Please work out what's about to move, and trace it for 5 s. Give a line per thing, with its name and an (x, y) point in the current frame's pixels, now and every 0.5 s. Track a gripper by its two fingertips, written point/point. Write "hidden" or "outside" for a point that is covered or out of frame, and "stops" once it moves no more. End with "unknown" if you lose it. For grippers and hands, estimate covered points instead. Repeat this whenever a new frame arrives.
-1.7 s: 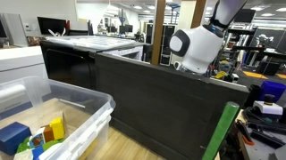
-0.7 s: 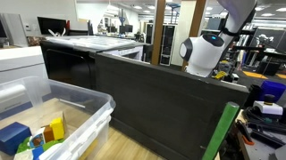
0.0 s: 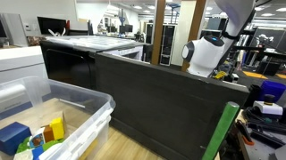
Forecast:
black two-finger gripper: (181, 112)/(194, 117) (183, 113)/(192, 116) (185, 114)/(190, 116) (185, 113)/(190, 115) (178, 104)/(183, 107) (170, 92)/(175, 95) (160, 82)/(165, 84) (150, 73)/(155, 75) (150, 74)/(155, 76) (151, 76)/(155, 78) (154, 83)/(157, 83)

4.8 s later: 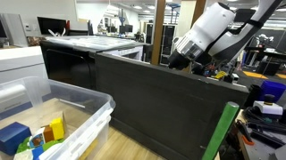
black two-finger gripper: (156, 83)/(160, 84) (151, 83)/(153, 83) (145, 83)/(148, 83) (137, 83)/(140, 83) (126, 81)/(129, 81) (117, 80)/(121, 79) (122, 82)/(128, 79) (128, 84)/(136, 80) (154, 92)/(159, 87) (160, 91)/(164, 87) (161, 87)/(160, 83)

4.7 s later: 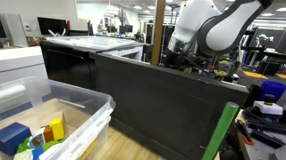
black microwave door with green handle: (164, 111) (164, 111) (164, 111) (164, 111) (164, 111) (164, 111) (164, 111) (164, 111) (164, 111) (156, 94) (139, 84)
black two-finger gripper: (159, 90)/(163, 86) (162, 86)/(159, 82) (164, 76)/(153, 72) (166, 64)/(154, 61) (167, 48)/(162, 47) (167, 27)/(164, 26) (179, 31)/(174, 29) (219, 69)/(209, 65) (199, 135)/(185, 124) (152, 104)/(147, 100) (155, 91)/(152, 88)

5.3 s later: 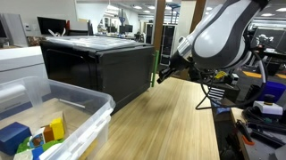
black two-finger gripper: (160, 83)/(158, 81) (144, 56)/(142, 55) (142, 56)/(141, 55) (155, 76)/(161, 73) (168, 95)/(181, 92) (166, 88)/(173, 82) (170, 80)/(172, 75) (172, 74)/(173, 69) (173, 67)/(174, 63) (170, 61)/(174, 57) (167, 54)/(174, 52)

